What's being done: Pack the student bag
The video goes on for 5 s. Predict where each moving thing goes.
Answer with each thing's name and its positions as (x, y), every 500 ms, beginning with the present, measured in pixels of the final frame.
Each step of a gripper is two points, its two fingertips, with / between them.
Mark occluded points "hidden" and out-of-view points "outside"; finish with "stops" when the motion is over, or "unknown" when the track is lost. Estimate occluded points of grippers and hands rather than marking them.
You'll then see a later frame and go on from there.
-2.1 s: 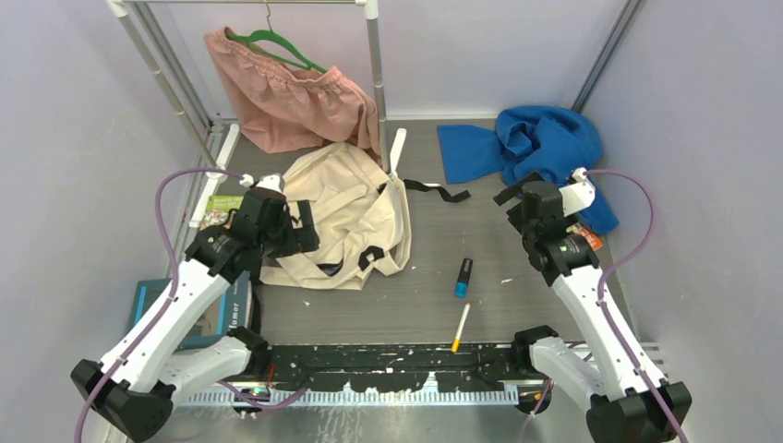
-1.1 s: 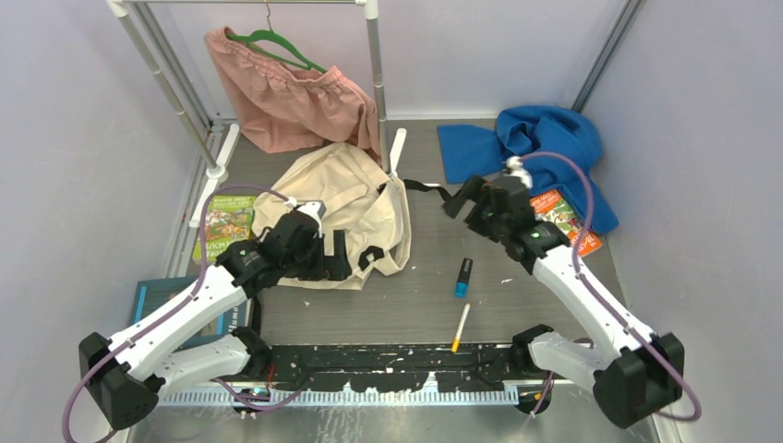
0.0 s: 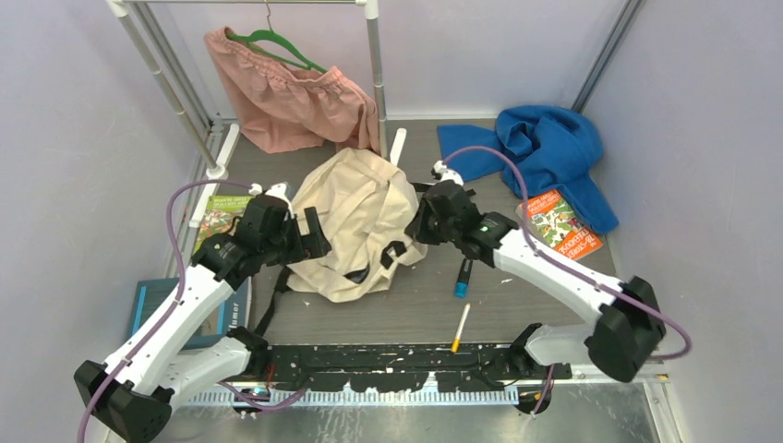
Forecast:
beige backpack: (355, 226) (377, 241) (377, 241) (377, 241) (377, 241) (377, 242) (377, 241) (374, 241) (370, 244) stops
robot's left gripper: (295, 253)/(330, 246) (313, 247)/(350, 250) (362, 267)/(394, 280) (385, 266)/(408, 274) (387, 258)/(398, 261) (390, 266)/(405, 269) (398, 263)/(399, 263) (368, 232)/(369, 232) (360, 244)/(372, 245) (347, 259)/(375, 267) (365, 277)/(392, 290)
robot's right gripper: (409, 230)/(410, 230) (442, 215)/(472, 224) (452, 210)/(481, 222) (455, 210)/(482, 222) (455, 209)/(482, 222) (453, 209)/(480, 222) (443, 216)/(470, 228) (408, 223)/(416, 226) (395, 230)/(398, 231) (390, 221)/(393, 222) (387, 228)/(393, 231)

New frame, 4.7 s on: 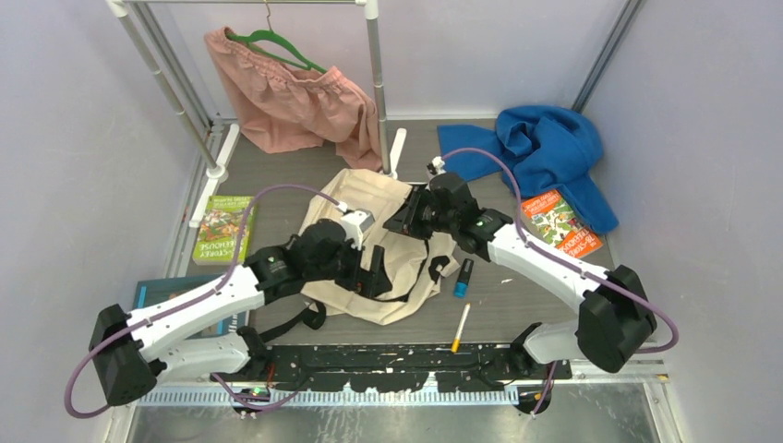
robot's left gripper: (363, 272)/(391, 284) (363, 270)/(392, 283) (356, 272)/(387, 285) (359, 264)/(391, 279) (369, 255)/(400, 270) (373, 255)/(388, 261) (361, 247)/(362, 247) (342, 235)/(343, 235) (285, 226)/(311, 221) (214, 277)/(239, 256) (213, 284)/(236, 269)
robot's right gripper: (385, 225)/(389, 227) (408, 227)/(430, 234) (410, 243)/(434, 247) (392, 227)/(393, 228) (380, 225)/(381, 225) (380, 223)/(382, 223) (385, 217)/(397, 222) (441, 190)/(469, 196) (443, 201)/(471, 207) (430, 205)/(457, 211) (415, 212)/(442, 216)

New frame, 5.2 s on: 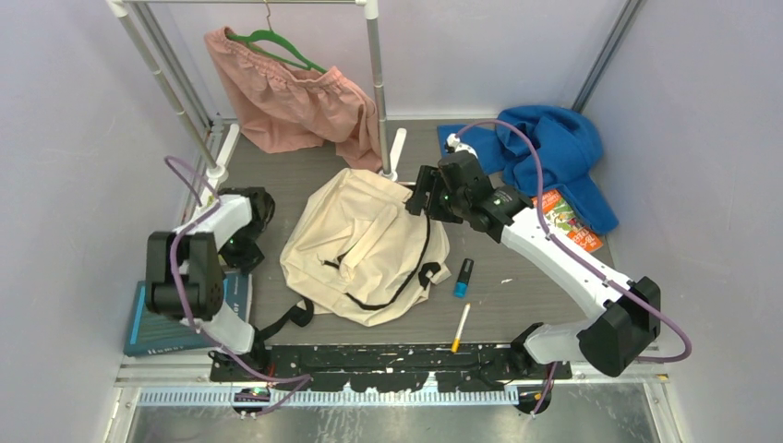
large teal book: (190, 313) (188, 313) (188, 312) (188, 313) (186, 314) (188, 311) (216, 286) (253, 258) (283, 254) (282, 264) (272, 278)
green paperback book: (225, 229) (225, 229) (225, 229) (225, 229) (225, 229) (225, 228) (228, 219) (238, 206) (240, 202) (239, 207) (237, 214)
robot's left gripper: (214, 288)/(240, 275) (214, 282)/(238, 273) (215, 289)/(246, 277) (219, 287)/(251, 275) (220, 287)/(245, 280) (238, 280)/(239, 280) (268, 252)/(270, 251) (298, 232)/(299, 232) (330, 229)/(337, 229) (267, 232)/(298, 221) (244, 269)/(273, 250)
robot's right gripper: (407, 207)/(434, 211) (410, 206)/(437, 213) (417, 214)/(445, 222) (415, 215)/(443, 223) (410, 214)/(438, 223) (409, 214)/(437, 223) (406, 212)/(434, 221) (407, 216)/(434, 224) (400, 218)/(429, 225) (362, 222)/(392, 221) (320, 241)/(347, 239)

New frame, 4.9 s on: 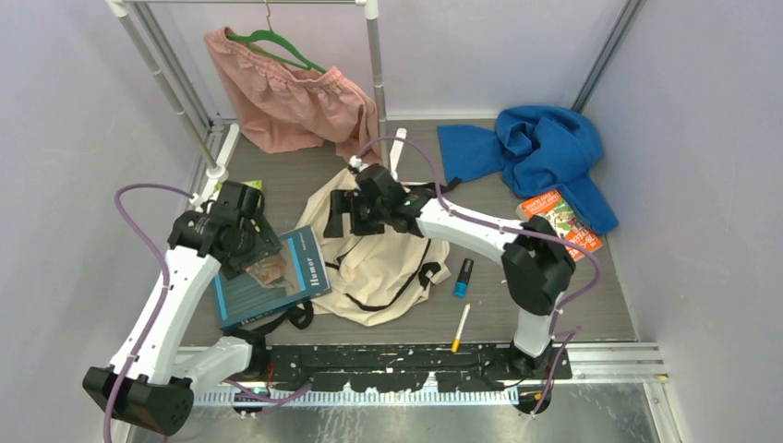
beige backpack: (369, 247) (369, 247) (369, 247) (369, 247) (367, 247) (371, 248) (371, 248) (360, 239) (347, 235) stops
large teal book: (272, 278) (272, 278) (267, 278) (316, 253) (445, 212) (533, 191) (542, 194) (476, 193) (418, 219) (396, 233) (379, 237)
robot's left gripper: (245, 269)/(274, 251) (243, 268)/(270, 248) (241, 272)/(268, 253) (237, 244)/(265, 228) (314, 242)/(345, 247) (393, 262)/(424, 282) (395, 255)/(396, 255) (346, 198)/(347, 199) (342, 199)/(343, 199) (351, 195)/(352, 195) (361, 199)/(362, 199)
robot's right gripper: (325, 236)/(352, 233) (298, 261)/(324, 263) (301, 261)/(309, 264) (346, 233)/(347, 233) (477, 217)/(478, 218) (545, 210)/(547, 211) (562, 215)/(564, 216) (518, 207)/(519, 207) (441, 235)/(442, 236) (423, 240)/(423, 241) (378, 237)/(379, 238)

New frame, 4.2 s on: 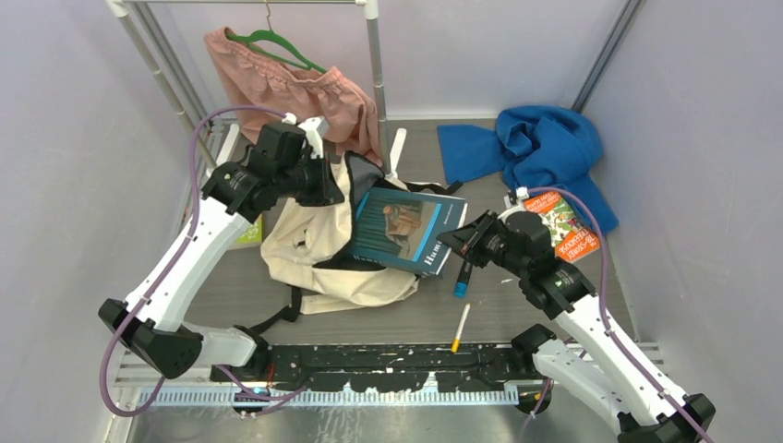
beige backpack: (345, 235) (348, 238) (351, 241) (355, 245) (361, 256) stops
large teal book: (405, 230) (388, 235) (371, 240) (354, 245) hidden hidden hidden hidden hidden hidden hidden
robot's left gripper: (343, 197)/(344, 197) (358, 196)/(359, 196) (359, 199)/(359, 199) (348, 203)/(349, 203) (352, 226)/(380, 234) (303, 220)/(333, 216) (227, 235)/(256, 219) (228, 264)/(241, 238) (227, 251)/(234, 230) (227, 239)/(227, 238) (215, 244)/(215, 243)
robot's right gripper: (440, 237)/(441, 238) (396, 246)/(397, 247) (365, 231)/(377, 241) (389, 228)/(416, 240) (438, 226)/(472, 238) (454, 227)/(490, 240) (438, 229)/(473, 239) (425, 230)/(459, 237) (421, 230)/(456, 235) (419, 228)/(453, 232) (415, 229)/(449, 234)

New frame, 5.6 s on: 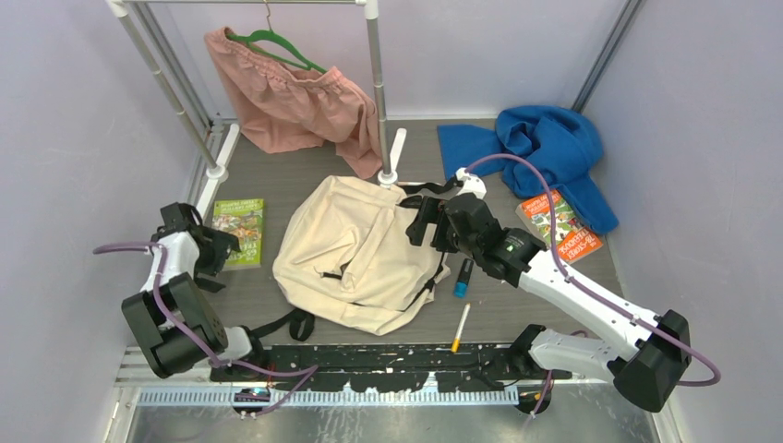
green paperback book: (236, 234) (242, 228) (242, 224) (241, 211) (245, 196) (280, 197) (315, 198) (327, 209) (330, 234) (332, 248) (333, 249)
robot's left gripper: (224, 286)/(236, 253) (224, 260)/(225, 254) (218, 251)/(219, 249) (221, 222)/(221, 221) (223, 195)/(224, 193) (233, 151)/(234, 150) (288, 164)/(288, 163) (315, 163)/(316, 163) (311, 161)/(312, 160) (295, 243)/(304, 236) (294, 261)/(299, 256)
robot's right gripper: (408, 231)/(442, 235) (408, 231)/(441, 236) (405, 232)/(438, 237) (399, 225)/(432, 230) (399, 226)/(432, 230) (407, 213)/(442, 214) (400, 176)/(415, 193) (375, 183)/(380, 203) (378, 202)/(390, 219) (365, 227)/(388, 236) (354, 231)/(378, 240)

